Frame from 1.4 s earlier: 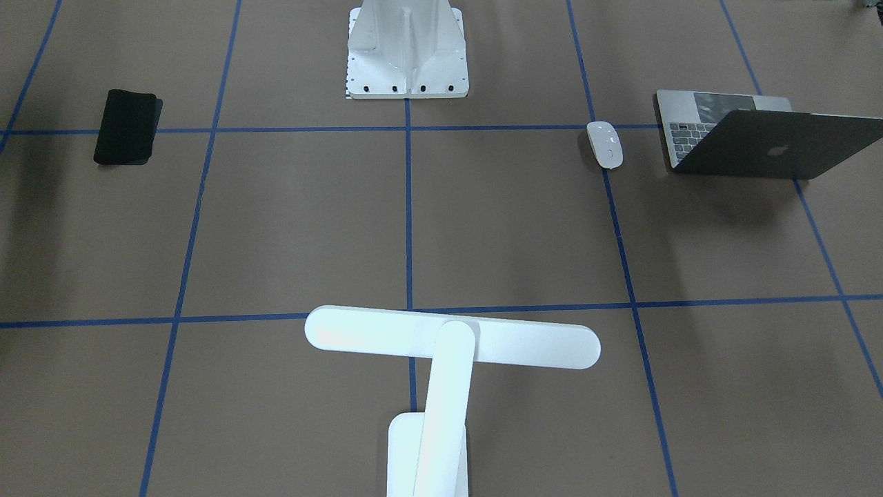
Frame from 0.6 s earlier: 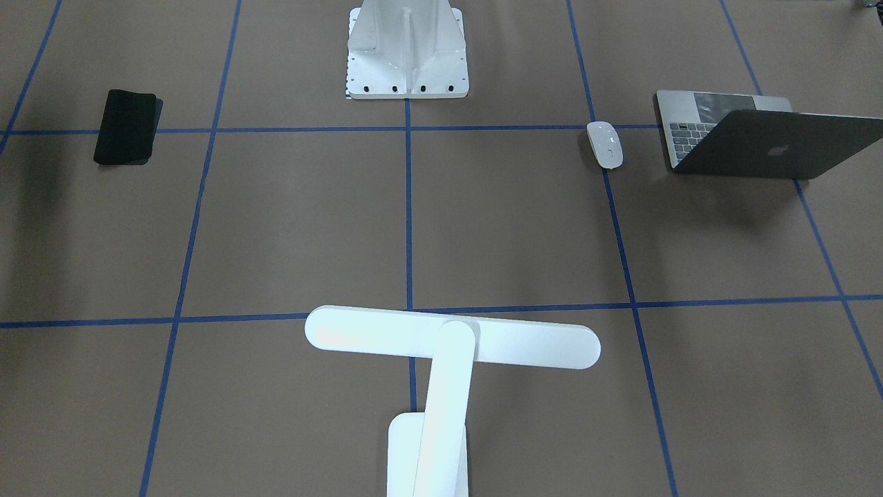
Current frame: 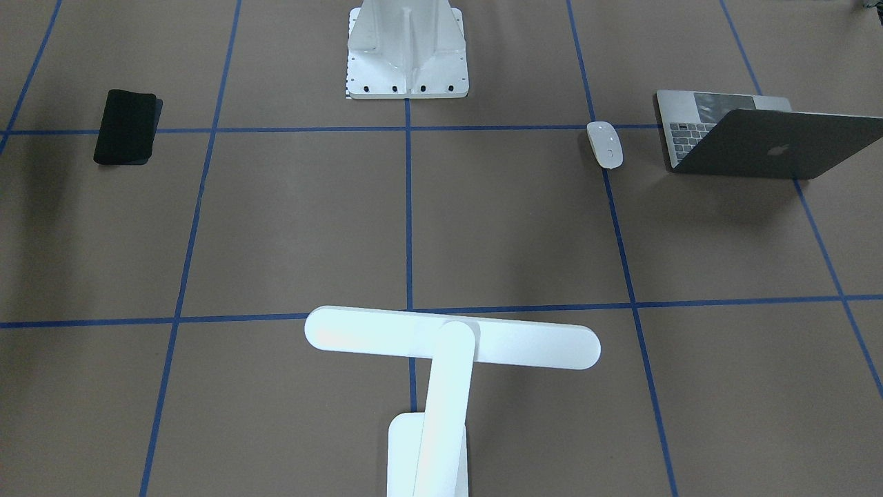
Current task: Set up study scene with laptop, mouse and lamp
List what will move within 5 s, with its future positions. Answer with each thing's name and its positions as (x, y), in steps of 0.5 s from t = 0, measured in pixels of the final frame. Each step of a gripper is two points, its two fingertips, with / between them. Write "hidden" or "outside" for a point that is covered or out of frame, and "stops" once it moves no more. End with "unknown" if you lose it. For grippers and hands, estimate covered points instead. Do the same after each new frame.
robot's left gripper: outside outside/(861, 123) outside/(841, 116) (867, 149)/(826, 110) (854, 151)/(816, 112) (849, 148)/(812, 109) (846, 143)/(810, 104) (838, 138)/(804, 100) (829, 135)/(801, 102) (822, 134)/(800, 109) (817, 137)/(801, 116)

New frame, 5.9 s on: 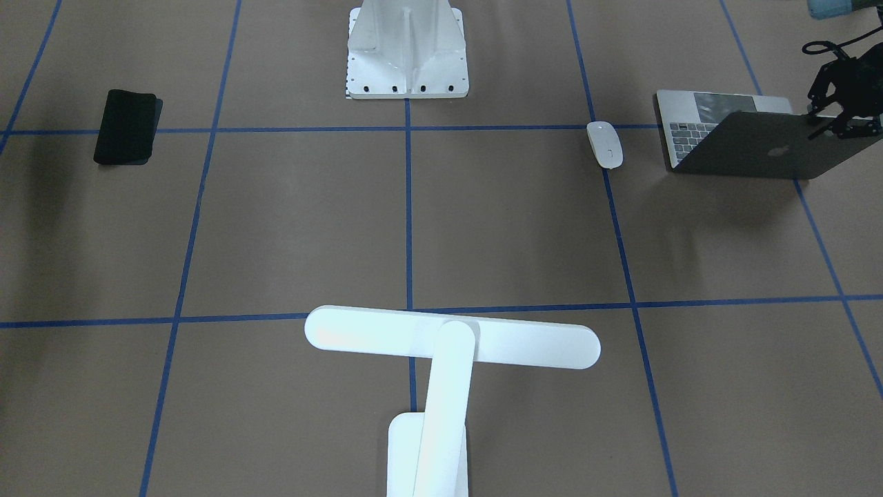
grey laptop: (757, 135) (749, 134) (739, 135) (730, 136) (720, 138) (717, 138) (717, 138) (716, 138) (723, 143) (733, 152) (751, 157)
robot's left gripper: (813, 137)/(803, 123) (811, 136)/(804, 128) (810, 133)/(808, 130) (810, 132)/(809, 130) (810, 129)/(808, 127) (808, 120)/(806, 118) (808, 119)/(807, 117) (818, 120)/(817, 118) (842, 119)/(840, 117) (870, 117)/(868, 114) outside

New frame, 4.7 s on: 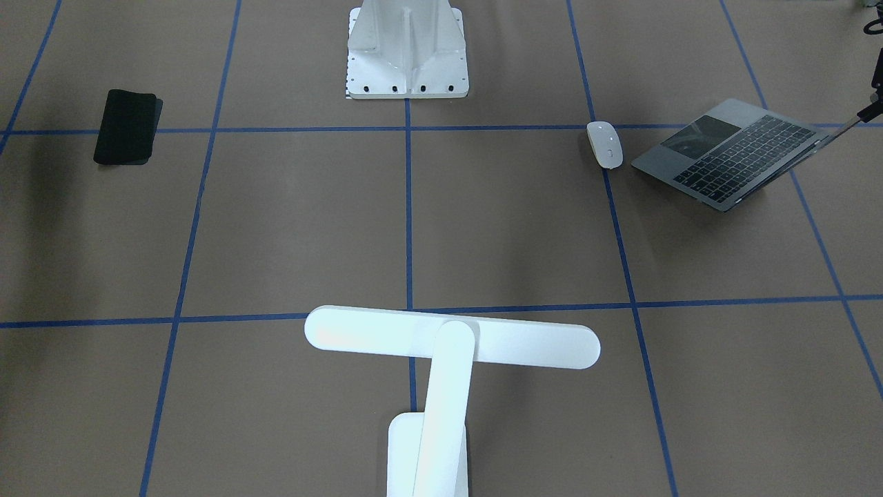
grey laptop: (737, 155) (758, 159) (763, 164) (731, 173) (699, 182) (659, 191) (610, 201) (561, 212) (528, 209) (504, 199) (490, 192)
robot's left gripper: outside/(881, 111) outside outside outside (856, 132)/(853, 129) (790, 133)/(787, 130) (698, 146)/(696, 143) (643, 171)/(641, 167) (591, 170)/(589, 166) (530, 167)/(528, 163) (514, 169)/(513, 166)

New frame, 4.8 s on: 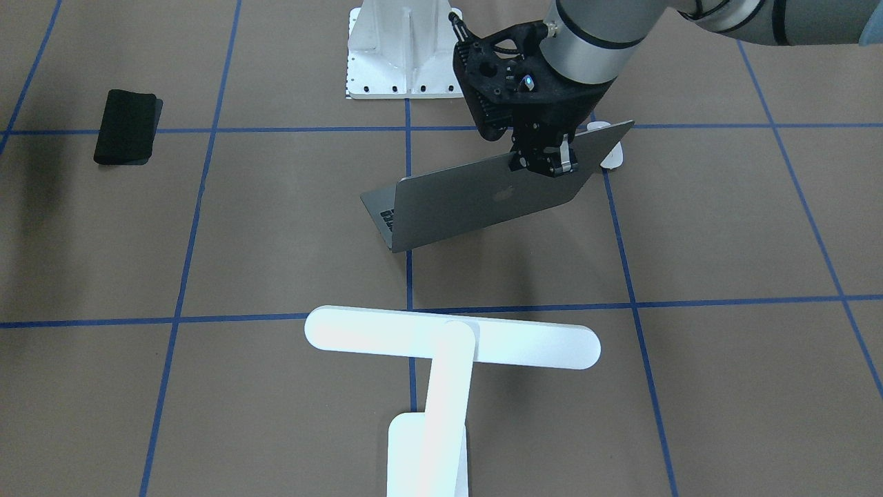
grey laptop: (488, 193) (492, 191) (495, 188) (498, 185) (485, 183) (470, 181) (471, 186) (474, 192) (473, 198) (472, 206) (471, 216)
robot's left gripper: (516, 166)/(515, 163) (512, 172)/(511, 169) (516, 167)/(515, 164) (506, 159)/(506, 156) (486, 154)/(486, 151) (476, 157)/(475, 154) (476, 160)/(476, 157) (480, 168)/(480, 165) (479, 177)/(478, 174) (477, 185)/(476, 182) (479, 194)/(479, 191)

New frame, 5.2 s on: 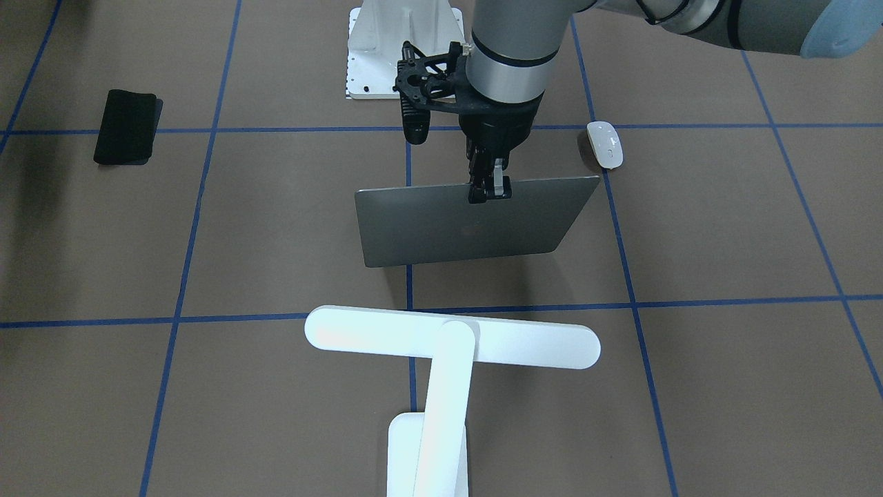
grey laptop: (470, 221) (469, 228) (469, 235) (468, 241) (468, 248) (465, 254) (462, 258) (458, 258) stops
robot's left gripper: (477, 200)/(476, 198) (474, 209)/(473, 206) (470, 218)/(469, 215) (476, 225)/(476, 222) (474, 234)/(474, 232) (469, 241)/(469, 238) (467, 249)/(467, 246) (466, 250)/(466, 247) (465, 253)/(464, 244) (461, 256)/(457, 236) (462, 254)/(457, 229)

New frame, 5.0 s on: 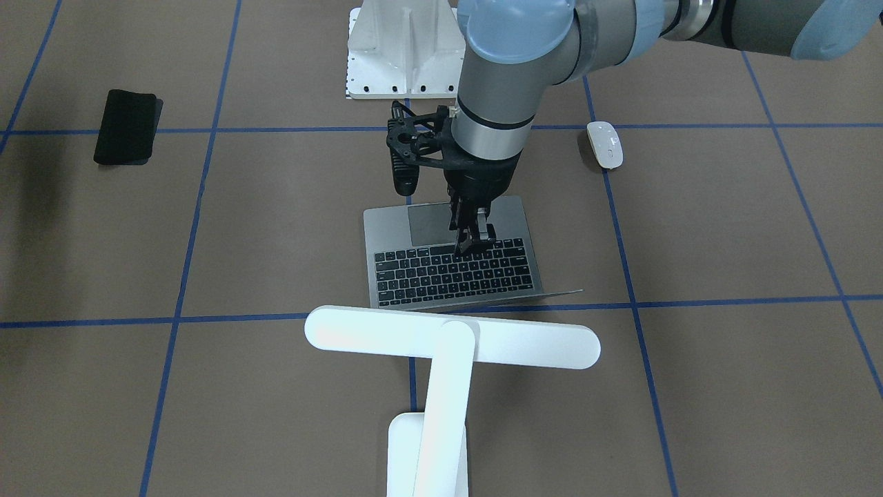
robot's left gripper: (461, 254)/(457, 230) (489, 237)/(482, 210) (575, 213)/(547, 165) (738, 218)/(685, 173) (838, 213)/(778, 176) (846, 209)/(786, 174) (847, 219)/(789, 184) (851, 233)/(794, 198) outside/(830, 198) (880, 204)/(828, 186) (878, 200)/(827, 184)
robot's right gripper: outside outside outside (7, 183)/outside (100, 154)/(51, 185) (98, 126)/(53, 153) (102, 125)/(63, 148) (93, 118)/(56, 137) (86, 113)/(49, 130) (90, 106)/(56, 122) (110, 102)/(78, 119)

